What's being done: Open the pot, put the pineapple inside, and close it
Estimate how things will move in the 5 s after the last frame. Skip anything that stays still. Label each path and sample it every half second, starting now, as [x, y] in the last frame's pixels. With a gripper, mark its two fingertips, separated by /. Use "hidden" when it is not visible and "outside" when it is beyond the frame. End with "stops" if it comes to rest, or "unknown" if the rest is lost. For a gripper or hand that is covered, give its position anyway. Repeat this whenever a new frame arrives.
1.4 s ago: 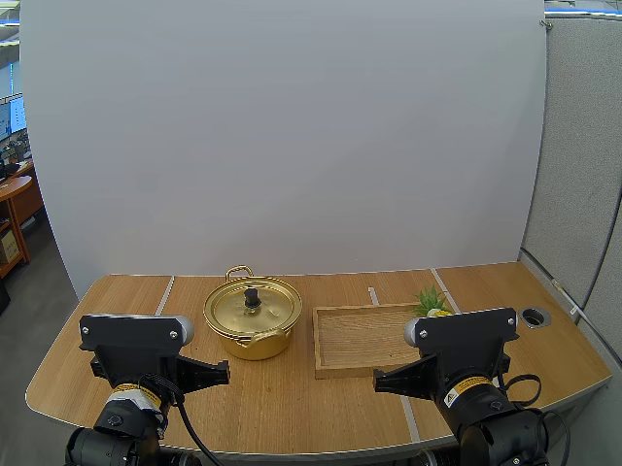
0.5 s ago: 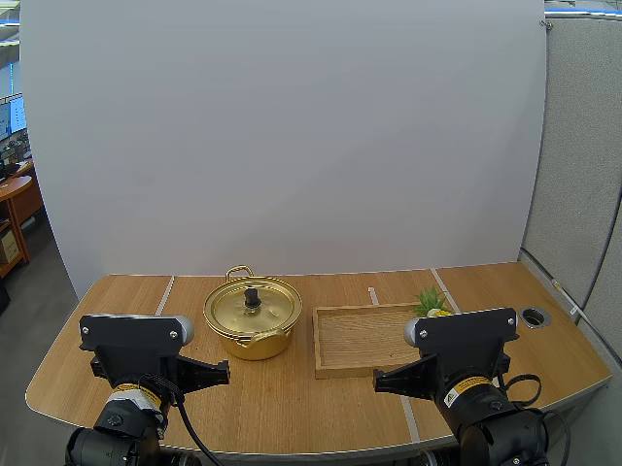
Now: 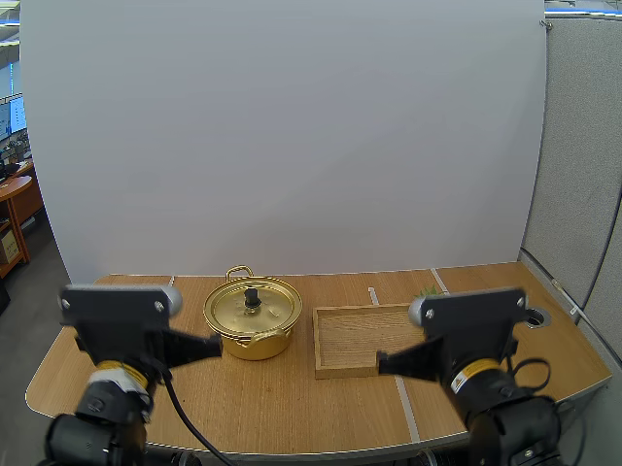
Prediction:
left gripper: [220, 349]/[217, 340] [204, 345]/[203, 335] [189, 342]/[189, 329] [187, 326]/[189, 313] [214, 283]/[217, 274] [222, 276]/[225, 267] [222, 282]/[225, 272] [223, 292]/[225, 275] [235, 297]/[231, 273] [253, 288]/[241, 274] [259, 293]/[243, 280]
right gripper: [379, 367]/[380, 356] [395, 345]/[395, 332] [410, 323]/[411, 308] [418, 299]/[418, 284] [402, 283]/[402, 270] [395, 281]/[396, 268] stops

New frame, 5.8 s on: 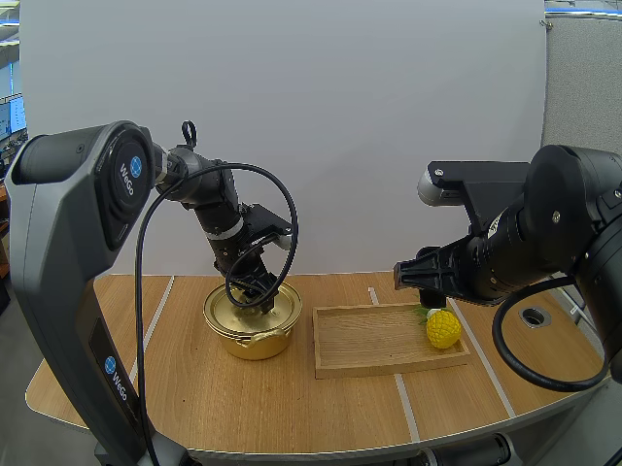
gold pot lid with black knob: [253, 307] [251, 291] [233, 186] hidden hidden hidden hidden hidden hidden hidden hidden
left gripper: [265, 305]/[242, 293] [258, 280]/[245, 276] [242, 178]/[229, 173] outside outside outside outside outside outside outside outside
right gripper: [397, 282]/[400, 266] [397, 282]/[400, 266] [397, 282]/[400, 266] [397, 282]/[401, 266] [398, 282]/[402, 267] [417, 286]/[436, 267] [418, 286]/[443, 275] [420, 288]/[450, 282] [425, 294]/[457, 290] [428, 304]/[462, 300] [425, 317]/[461, 310]

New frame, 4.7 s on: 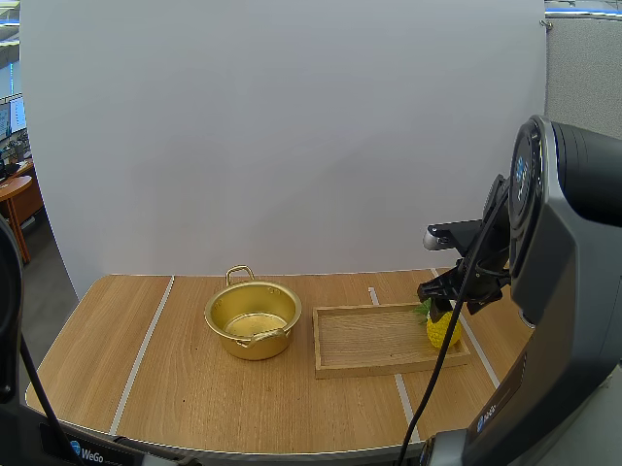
yellow toy pineapple: [439, 320] [439, 320] [437, 320] [437, 320] [436, 319] [421, 309] [384, 284] [345, 260] [303, 270] [281, 268] [266, 276]
right gripper: [428, 309]/[464, 304] [424, 322]/[459, 315] [427, 324]/[460, 315] [426, 332]/[459, 321] [426, 334]/[458, 324] [412, 326]/[442, 314] [377, 306]/[404, 291] [342, 288]/[365, 270] [301, 299]/[324, 281] [279, 295]/[301, 277] [264, 300]/[286, 282]

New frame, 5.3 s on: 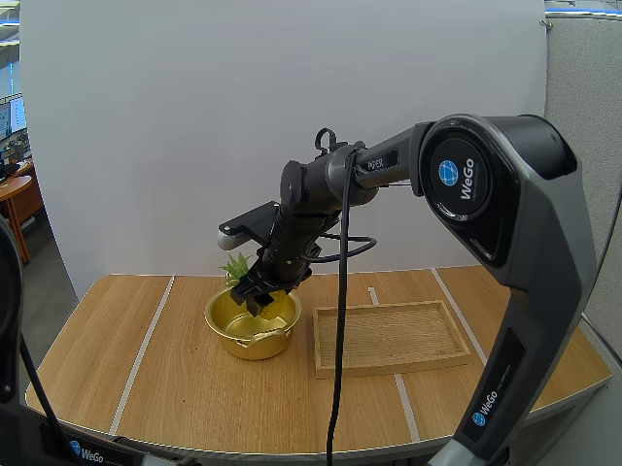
yellow toy pineapple: [255, 289] [259, 305] [253, 313] [254, 316] stops
right gripper: [253, 311]/[275, 293] [256, 328]/[279, 311] [247, 334]/[275, 315] [246, 330]/[274, 308] [254, 304]/[275, 278] [276, 259]/[288, 224] [297, 215]/[302, 171] [333, 260]/[338, 215] [363, 324]/[363, 287] [368, 337]/[381, 296] [368, 336]/[392, 290]

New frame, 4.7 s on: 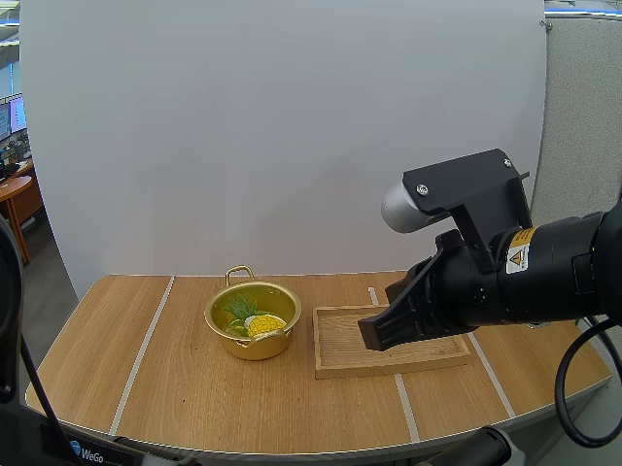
gold pot lid with black knob: hidden hidden hidden hidden hidden [215, 173] [223, 264] [236, 286] [245, 299] [249, 303] [252, 307]
left gripper: outside outside outside outside outside [225, 166]/[209, 161] [232, 256]/[217, 251] [244, 277]/[230, 272] [253, 290]/[240, 285] [256, 294]/[243, 289] [260, 301]/[245, 294]

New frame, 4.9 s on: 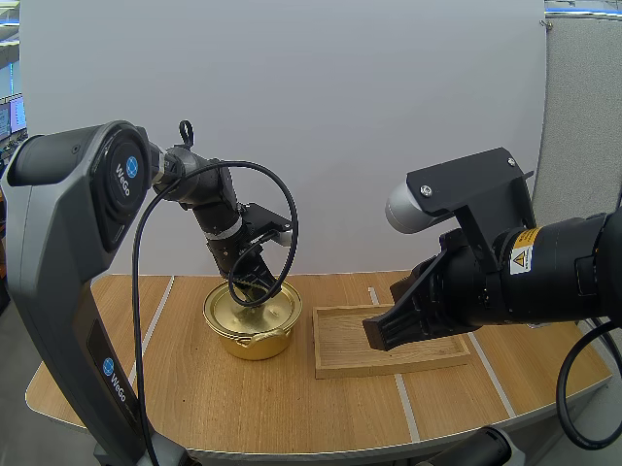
left gripper: [259, 299]/[246, 294] [268, 308]/[239, 293] [269, 285]/[243, 269] [255, 217]/[253, 189] [214, 189]/[231, 148] [187, 275]/[187, 176] [207, 369]/[177, 239] [213, 337]/[165, 247] [207, 297]/[151, 243] [220, 329]/[165, 272] [231, 354]/[176, 295]
right gripper: [371, 336]/[395, 289] [371, 336]/[395, 289] [371, 336]/[395, 289] [371, 336]/[395, 289] [371, 336]/[395, 289] [384, 338]/[411, 286] [398, 340]/[433, 283] [393, 324]/[434, 267] [381, 321]/[424, 267] [373, 353]/[412, 300] [366, 380]/[402, 327]

